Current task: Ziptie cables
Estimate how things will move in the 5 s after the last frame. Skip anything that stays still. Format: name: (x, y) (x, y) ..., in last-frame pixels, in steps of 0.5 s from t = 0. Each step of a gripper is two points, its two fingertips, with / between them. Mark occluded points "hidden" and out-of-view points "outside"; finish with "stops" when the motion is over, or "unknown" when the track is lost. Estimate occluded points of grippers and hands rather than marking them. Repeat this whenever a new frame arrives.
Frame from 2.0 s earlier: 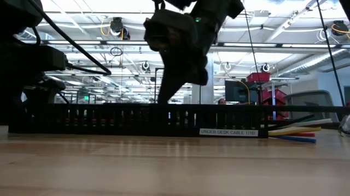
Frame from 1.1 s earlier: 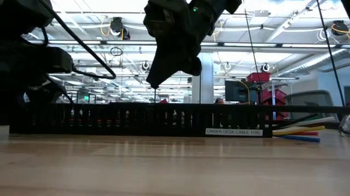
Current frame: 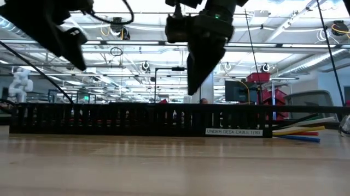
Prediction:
robot's left gripper: (81, 71)/(58, 58) (121, 82)/(110, 76) (111, 103)/(96, 101) (107, 113)/(90, 115) (112, 120)/(96, 126) (115, 125)/(100, 132) (117, 123)/(104, 129) (117, 122)/(106, 127) stops
robot's right gripper: (189, 90)/(189, 93) (220, 91)/(218, 93) (228, 79)/(228, 83) (220, 74)/(221, 80) (210, 69)/(213, 75) (210, 69)/(213, 75) (207, 67)/(210, 74) (195, 57)/(198, 66) (173, 78)/(177, 85) (185, 91)/(186, 91) (198, 99)/(198, 99)

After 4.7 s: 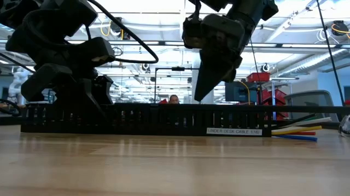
black slotted cable duct: (146, 120) (146, 120) (146, 120) (146, 120) (145, 120) (140, 120) (135, 120) (136, 120) (137, 120) (137, 120) (134, 120)
black duct cover: (243, 108) (243, 108) (243, 108) (245, 108) (253, 108) (261, 108) (260, 108) (260, 108) (261, 108) (265, 108) (269, 109)
bundle of multicolored cables: (167, 125) (167, 125) (167, 125) (167, 125) (166, 125) (161, 125) (156, 125) (157, 125) (158, 125) (157, 125) (155, 125)
robot's left gripper: (118, 122)/(107, 127) (118, 122)/(107, 127) (118, 122)/(107, 127) (118, 122)/(107, 127) (118, 122)/(107, 127) (111, 126)/(101, 131) (108, 129)/(96, 135) (109, 128)/(98, 134) (110, 127)/(100, 133) (107, 129)/(95, 135) (103, 131)/(91, 138)
robot's right gripper: (196, 97)/(196, 97) (195, 97)/(195, 97) (169, 93)/(169, 93) (176, 106)/(176, 106) (204, 118)/(204, 118) (213, 121)/(213, 121) (172, 89)/(172, 89) (151, 101)/(151, 101) (169, 110)/(169, 110) (186, 118)/(186, 118) (195, 121)/(195, 121)

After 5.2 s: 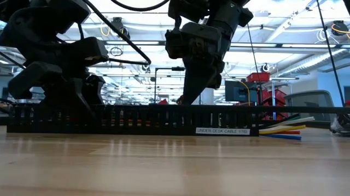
robot's left gripper: (102, 132)/(89, 139) (106, 130)/(94, 136) (109, 127)/(99, 132) (114, 121)/(98, 127) (138, 95)/(128, 96) (144, 112)/(137, 111) (146, 124)/(141, 126) (151, 127)/(147, 129) (152, 127)/(150, 128) stops
robot's right gripper: (192, 120)/(192, 120) (175, 114)/(175, 114) (172, 109)/(172, 110) (167, 106)/(169, 109) (172, 91)/(173, 94) (182, 74)/(183, 77) (182, 74)/(183, 77) (179, 71)/(180, 74) (180, 72)/(181, 75) (192, 76)/(192, 80) (182, 92)/(185, 94)

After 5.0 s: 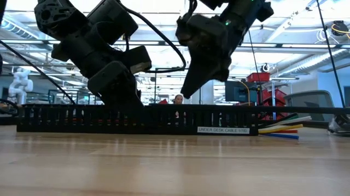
black duct cover: (269, 109) (266, 109) (262, 109) stops
robot's left gripper: (153, 126)/(152, 126) (153, 125)/(152, 126) (153, 125)/(152, 126) (154, 125)/(153, 125) (151, 104)/(148, 97) (128, 107)/(122, 102) (126, 131)/(118, 131) (129, 132)/(123, 135) (132, 130)/(127, 131) stops
robot's right gripper: (182, 92)/(185, 94) (181, 102)/(184, 103) (160, 105)/(162, 107) (154, 94)/(157, 97) (149, 89)/(157, 95) (150, 84)/(157, 91) (150, 84)/(157, 91) (152, 80)/(159, 87) (170, 92)/(175, 97) (193, 96)/(193, 96) (199, 107)/(199, 107)

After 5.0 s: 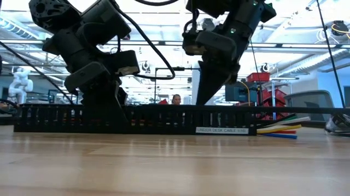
black slotted cable duct: (135, 120) (124, 120) (126, 120) (126, 120) (128, 120) (132, 118) (133, 117) (132, 117) (131, 117) stops
black duct cover: (261, 109) (249, 109) (245, 109) (225, 108) (215, 108) (211, 108) (207, 108) (204, 107) (200, 107) (185, 108) (173, 108)
bundle of multicolored cables: (154, 124) (143, 124) (144, 124) (144, 124) (146, 124) (150, 123) (151, 122) (149, 122) (148, 122) stops
robot's left gripper: (132, 130)/(127, 131) (131, 131)/(125, 133) (125, 134)/(118, 137) (126, 134)/(119, 137) (128, 132)/(121, 136) (132, 129)/(125, 133) (137, 125)/(132, 129) (134, 127)/(129, 131) stops
robot's right gripper: (199, 107)/(199, 107) (190, 107)/(190, 107) (191, 108)/(191, 108) (175, 113)/(175, 113) (156, 110)/(156, 110) (142, 104)/(142, 104) (137, 72)/(137, 72) (215, 85)/(215, 85) (221, 98)/(221, 98) (210, 109)/(210, 109) (182, 105)/(182, 105)

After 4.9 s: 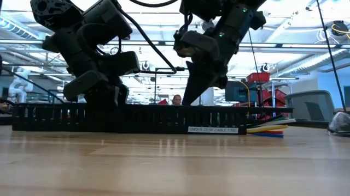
black slotted cable duct: (129, 119) (130, 118) (131, 117) (130, 118) (129, 119) (132, 119) (135, 120) stops
black duct cover: (173, 108) (172, 106) (172, 105) (170, 106) (169, 108) (176, 107) (181, 106) (178, 107) stops
bundle of multicolored cables: (146, 124) (147, 122) (148, 121) (147, 122) (146, 124) (151, 125) (156, 125) stops
robot's left gripper: (134, 127)/(129, 131) (137, 125)/(133, 129) (136, 126)/(132, 129) (136, 126)/(132, 129) (133, 128)/(128, 132) (125, 133)/(113, 133) (129, 149)/(122, 154) (134, 146)/(129, 151) (134, 146)/(129, 151) (134, 146)/(129, 151) (136, 144)/(131, 149)
robot's right gripper: (185, 106)/(185, 106) (163, 91)/(163, 91) (199, 66)/(199, 66) (222, 93)/(222, 93) (194, 112)/(194, 112) (182, 91)/(182, 91) (187, 89)/(187, 89) (198, 98)/(198, 98) (197, 101)/(197, 101) (179, 112)/(179, 112) (167, 110)/(167, 110)

